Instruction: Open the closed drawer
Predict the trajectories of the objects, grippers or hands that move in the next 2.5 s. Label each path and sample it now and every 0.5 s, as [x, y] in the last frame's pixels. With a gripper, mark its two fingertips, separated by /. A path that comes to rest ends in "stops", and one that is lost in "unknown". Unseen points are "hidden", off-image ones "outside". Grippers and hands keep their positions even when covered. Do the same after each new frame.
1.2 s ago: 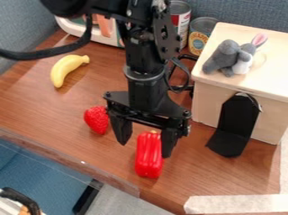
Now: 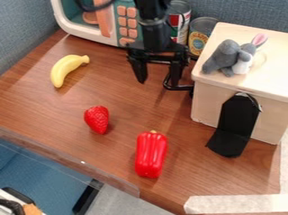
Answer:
wooden drawer with red front and black handle: [229, 83] [229, 83] [229, 83] [215, 80] [192, 75] [185, 74]
black robot gripper: [142, 83]/[174, 86] [156, 79]/[178, 82] [164, 81]/[175, 82] [153, 78]/[161, 79] [131, 72]/[139, 73] [125, 71]/[133, 73]

